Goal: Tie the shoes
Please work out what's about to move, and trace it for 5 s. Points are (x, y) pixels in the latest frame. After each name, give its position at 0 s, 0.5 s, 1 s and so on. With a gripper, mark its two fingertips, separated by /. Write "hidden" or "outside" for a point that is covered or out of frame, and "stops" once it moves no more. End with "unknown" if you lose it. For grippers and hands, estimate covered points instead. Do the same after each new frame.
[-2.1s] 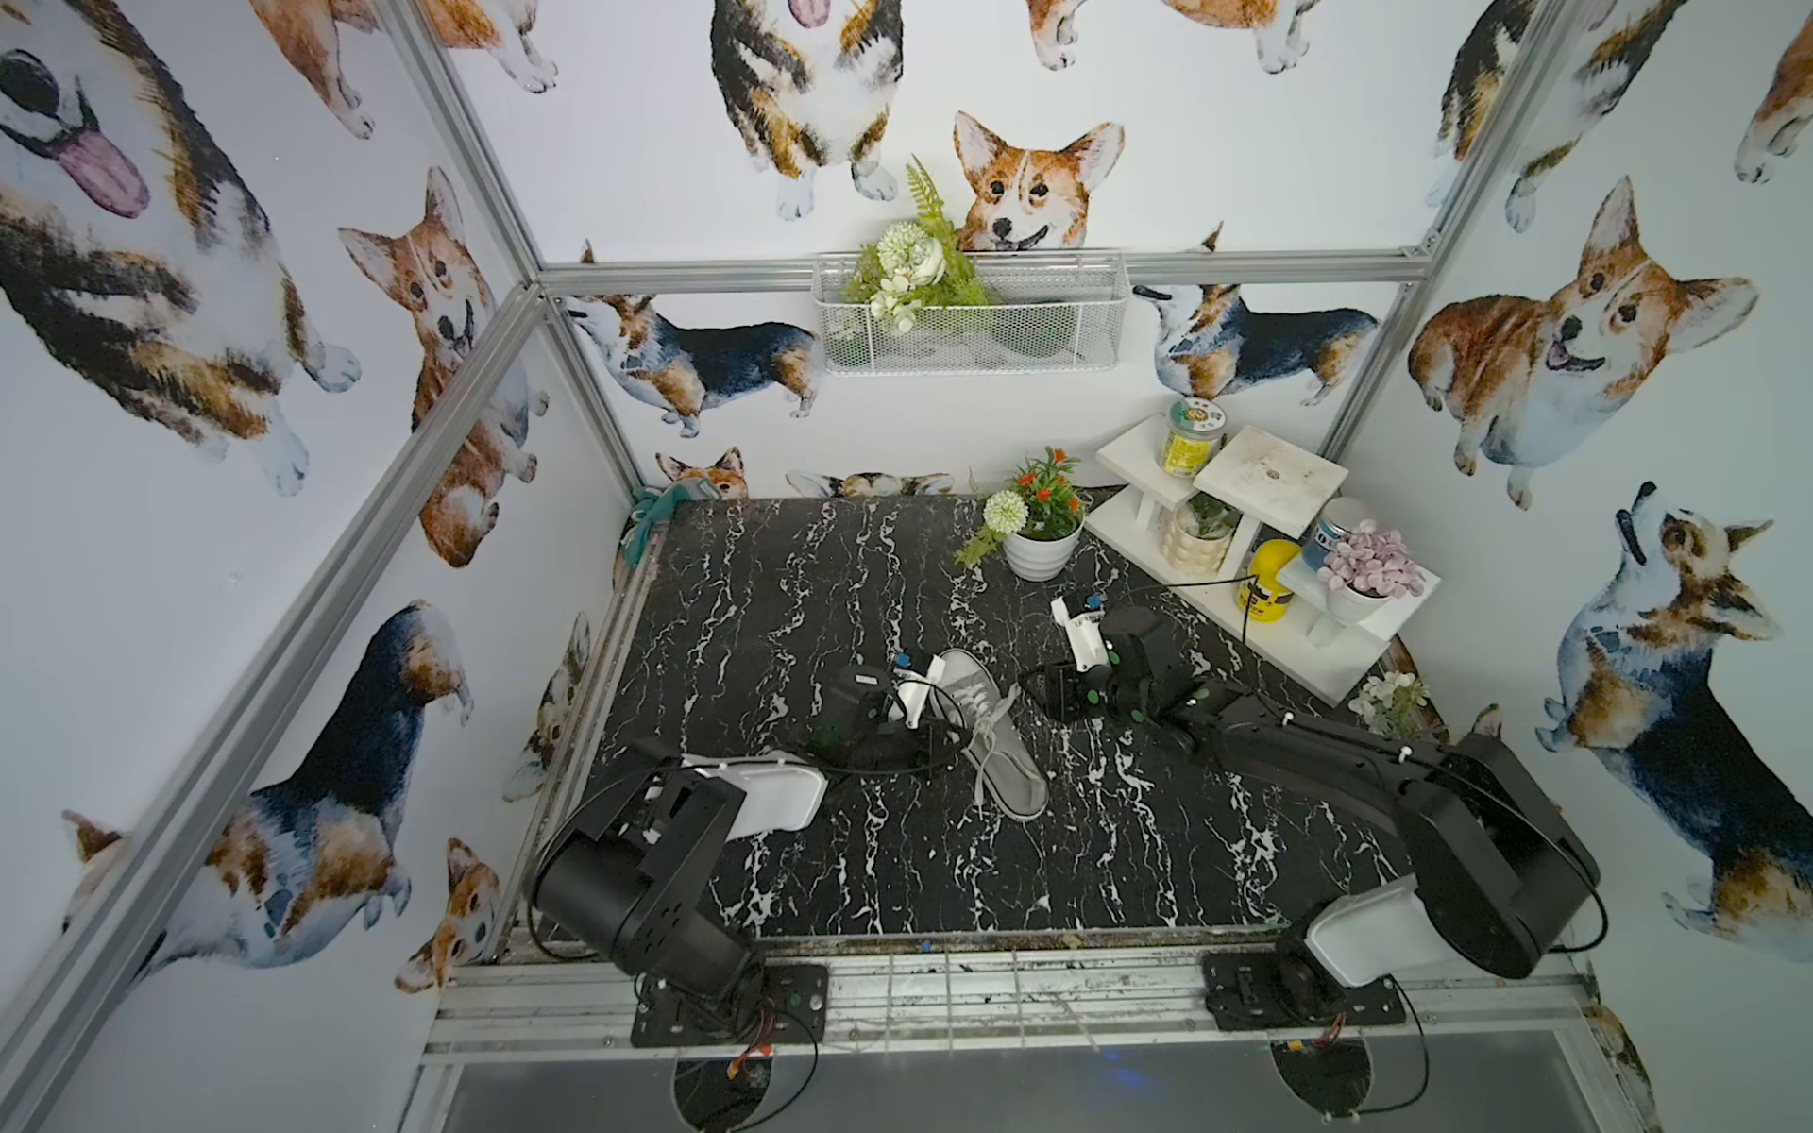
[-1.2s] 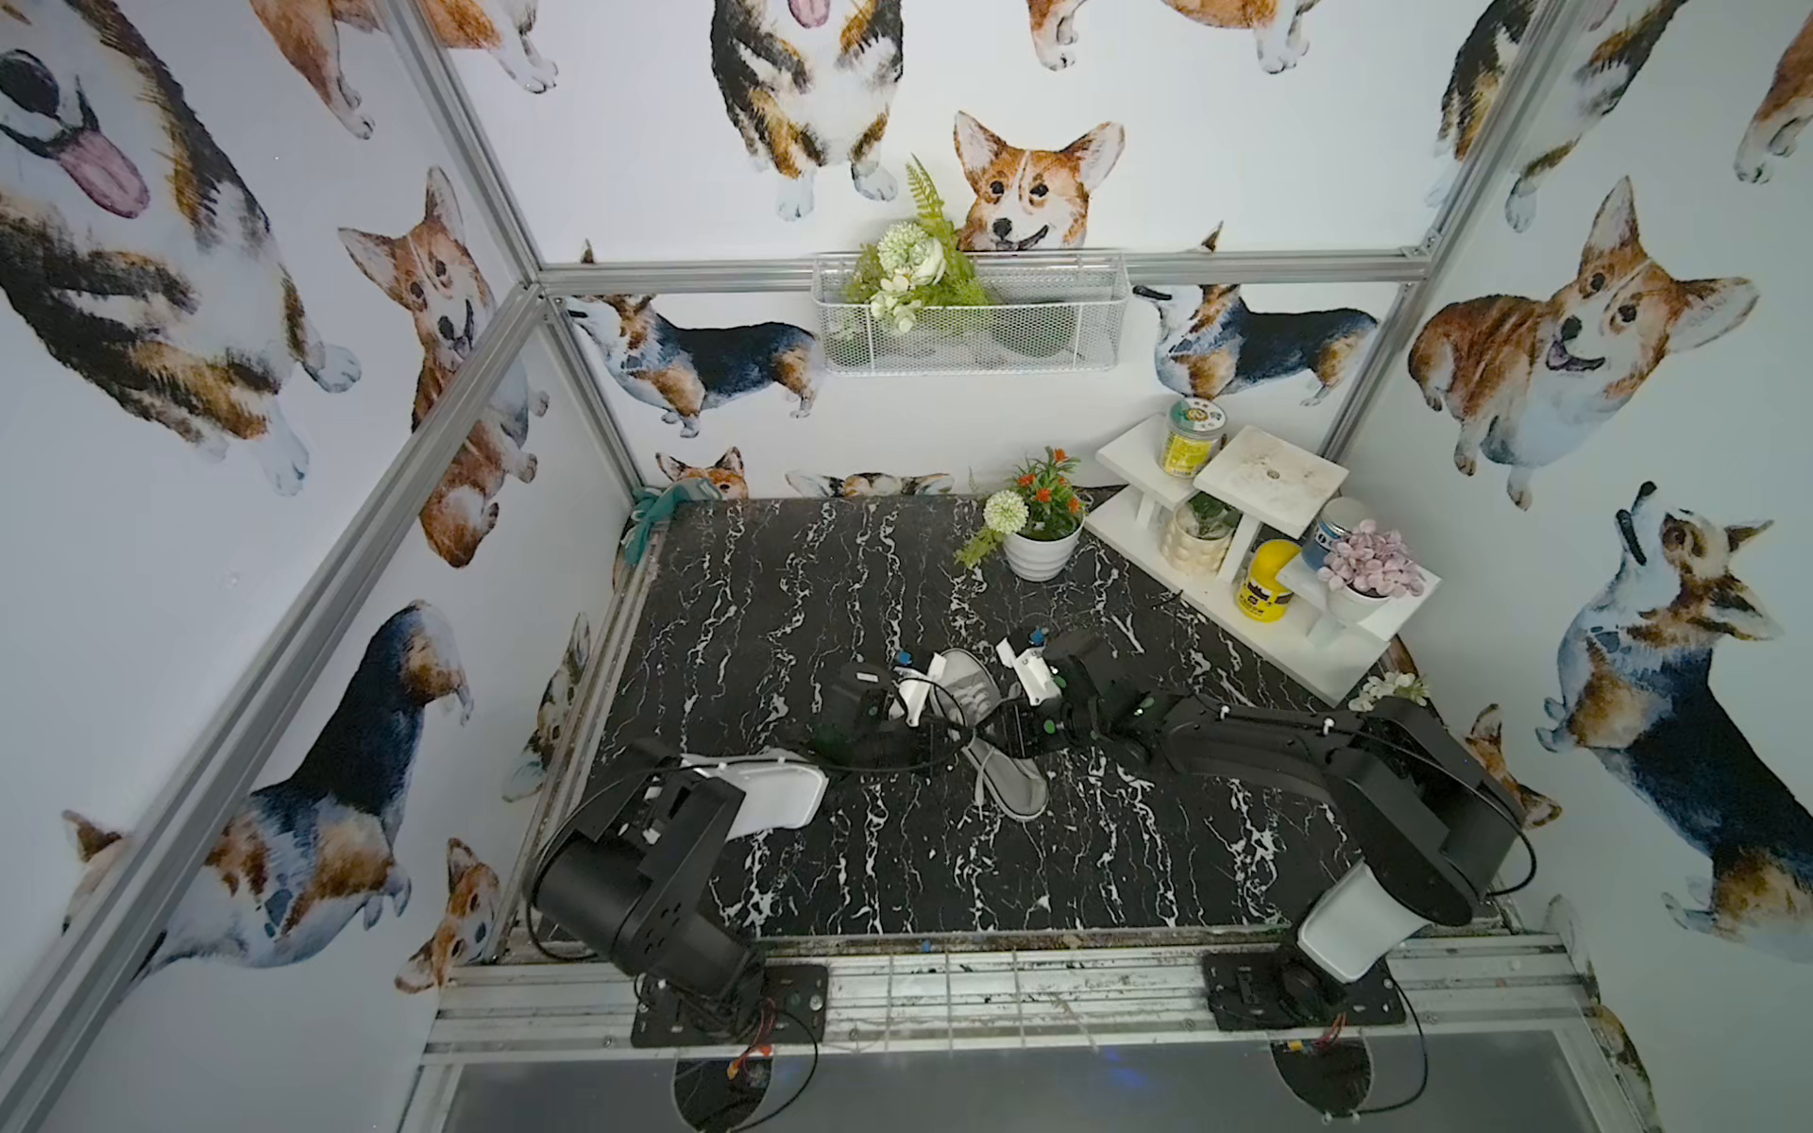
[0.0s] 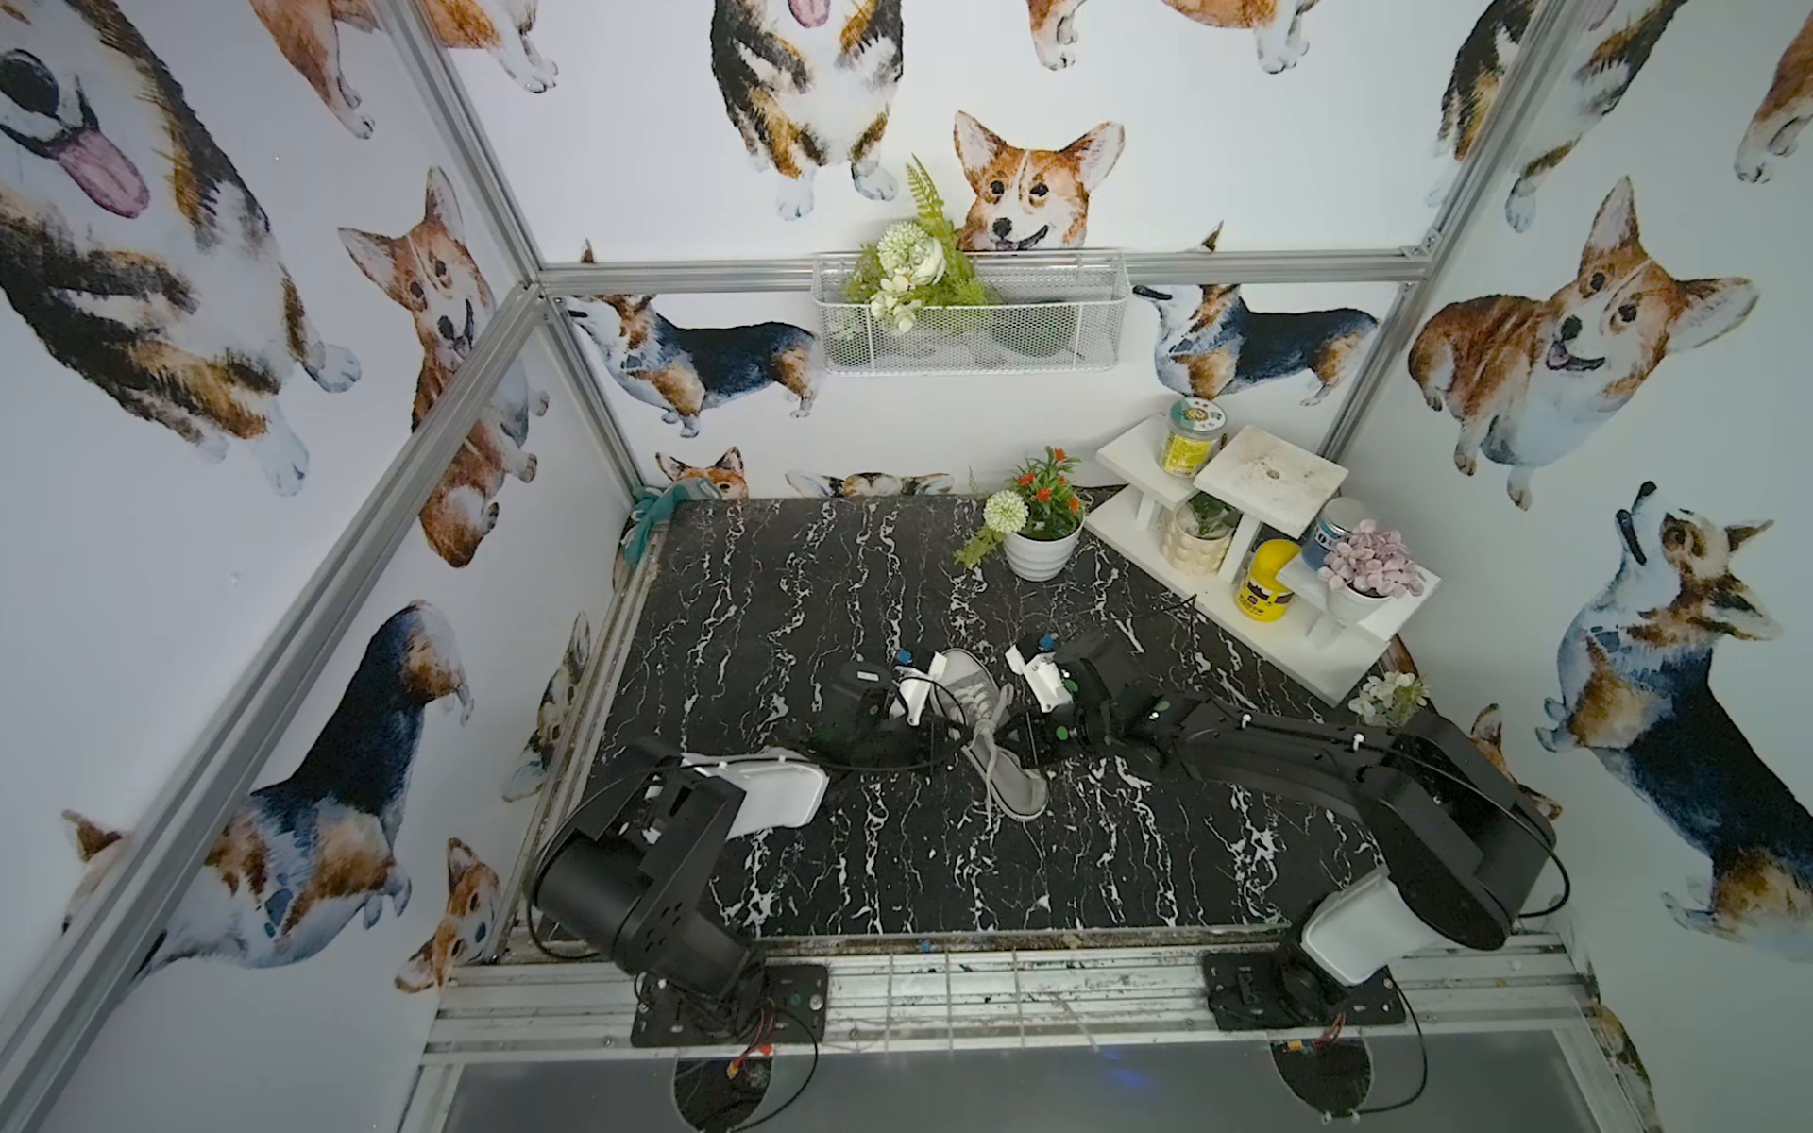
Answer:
right gripper: (994, 734)/(997, 742) (983, 748)/(988, 756) (984, 731)/(988, 740) (992, 700)/(995, 709) (978, 705)/(981, 713) (988, 699)/(991, 708) (1004, 695)/(1009, 707) (1017, 699)/(1020, 711) (1017, 695)/(1025, 718) (1000, 697)/(1021, 729) (971, 715)/(994, 740)

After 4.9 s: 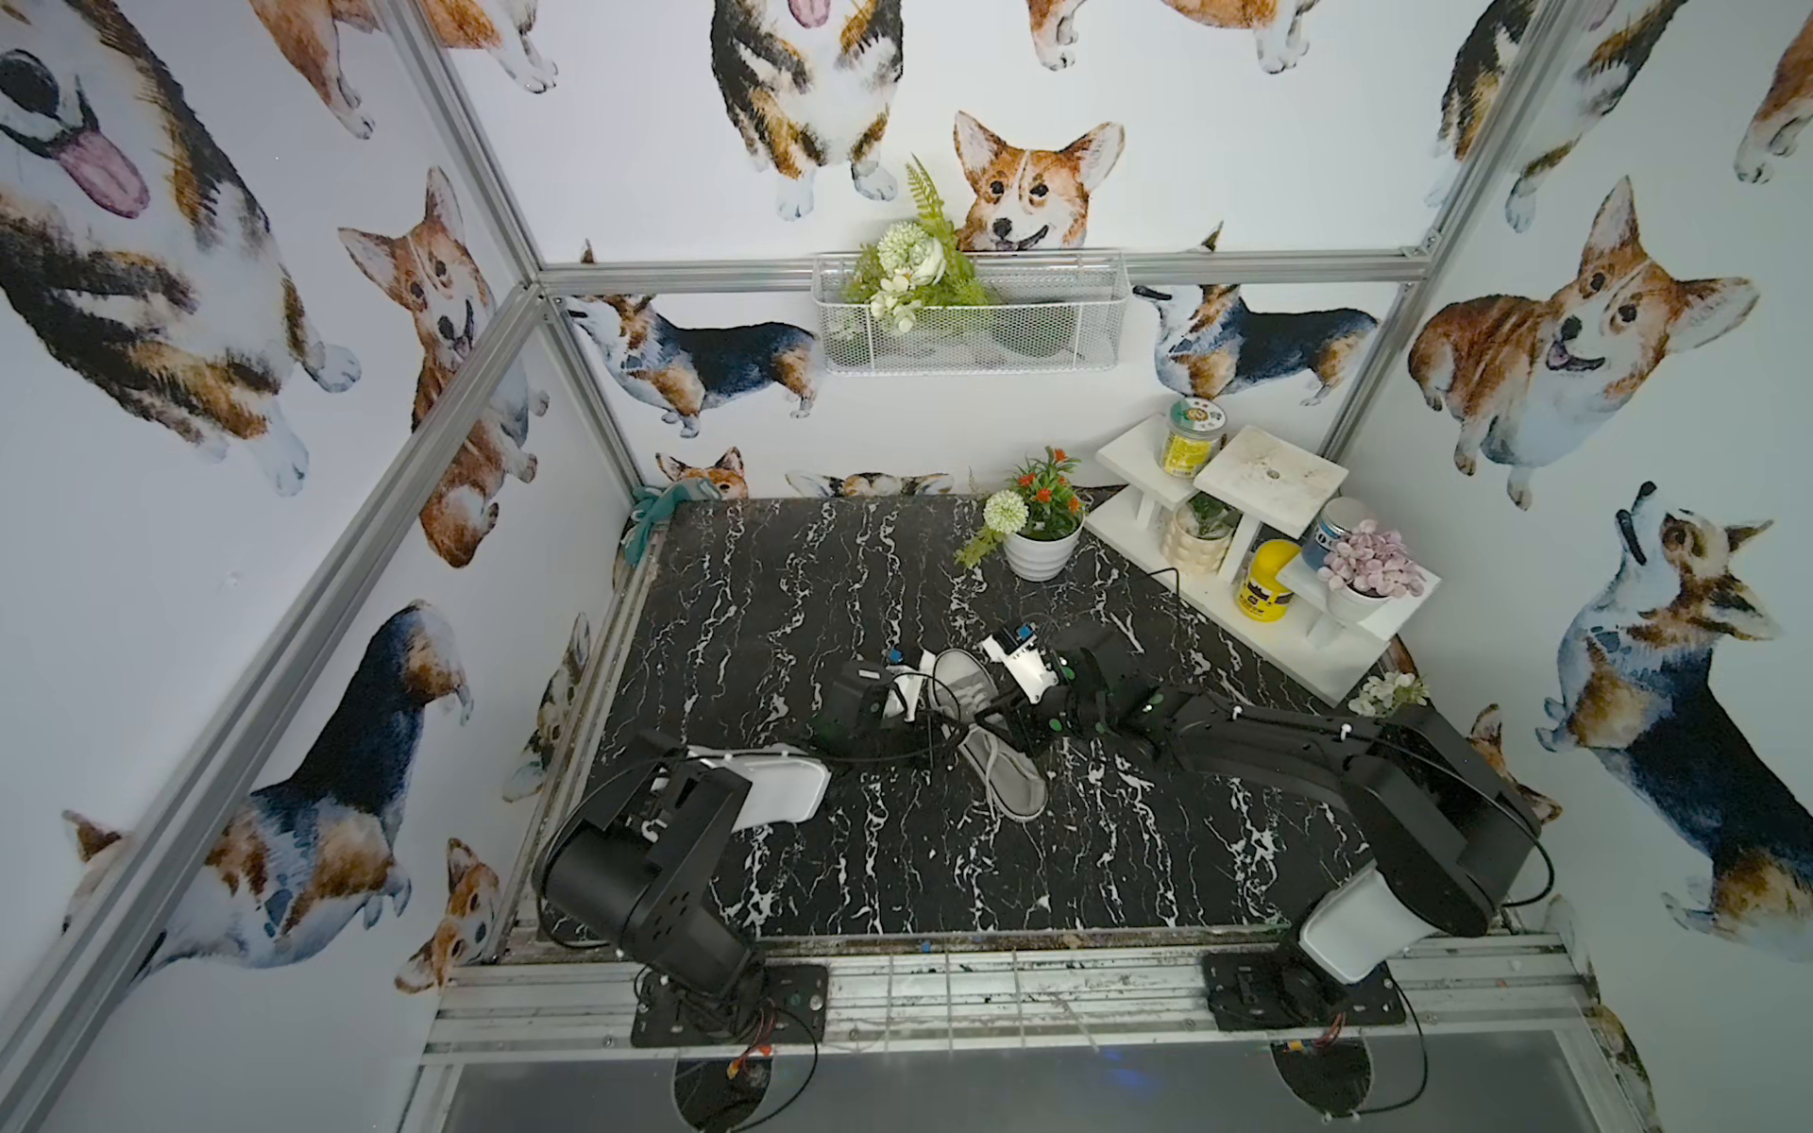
right gripper: (972, 714)/(994, 739) (969, 722)/(989, 742) (966, 728)/(983, 745) (961, 721)/(976, 738) (958, 721)/(966, 731) (963, 729)/(968, 737) (974, 738)/(976, 746) (984, 715)/(986, 723) (989, 697)/(992, 705) (997, 697)/(1000, 705) (1011, 700)/(1014, 711)

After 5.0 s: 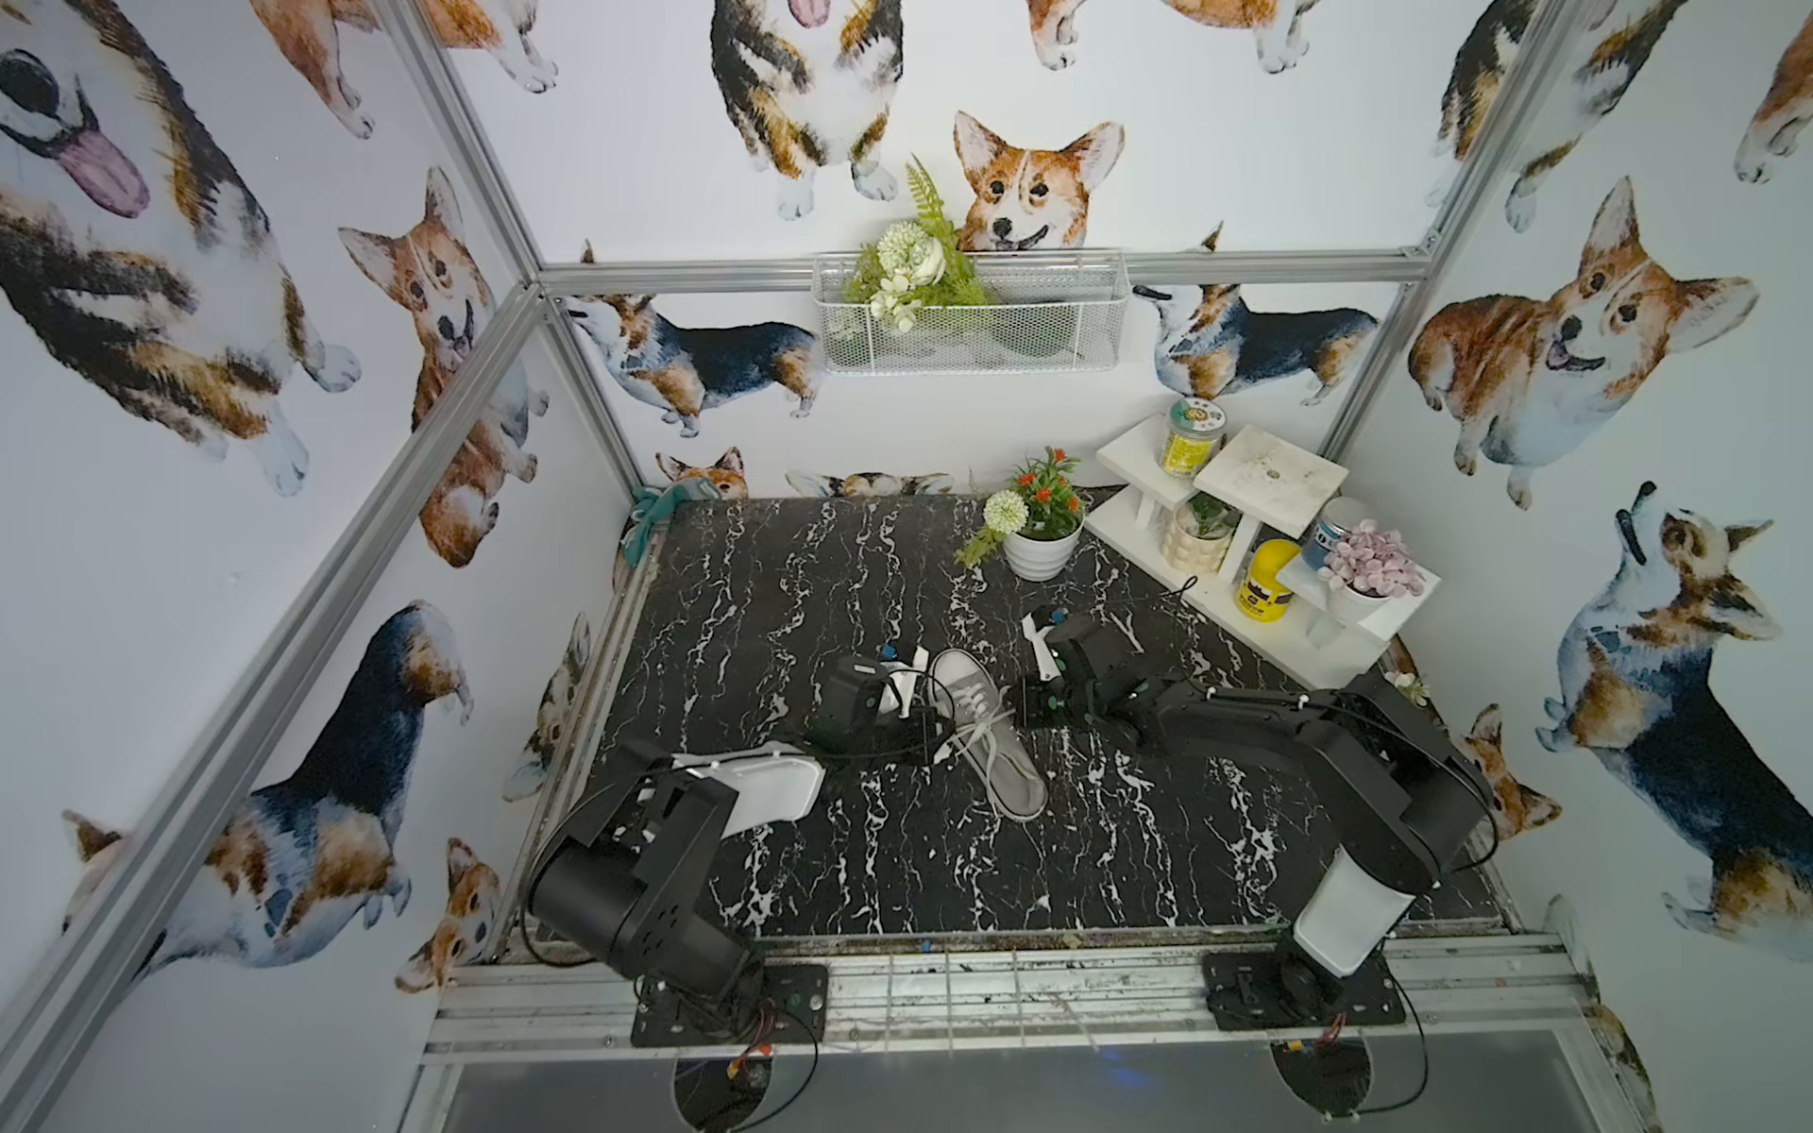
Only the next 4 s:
left gripper: (952, 728)/(949, 736) (951, 731)/(948, 740) (949, 735)/(947, 744) (946, 732)/(941, 747) (926, 710)/(919, 745) (848, 682)/(858, 711) (813, 681)/(816, 711) stops
right gripper: (1011, 700)/(1014, 711) (1017, 700)/(1020, 711) (1023, 700)/(1026, 711) (1028, 694)/(1033, 710) (1045, 666)/(1055, 702) (1123, 654)/(1126, 687) (1173, 693)/(1173, 722) (1194, 704)/(1194, 732) (1197, 697)/(1197, 725)

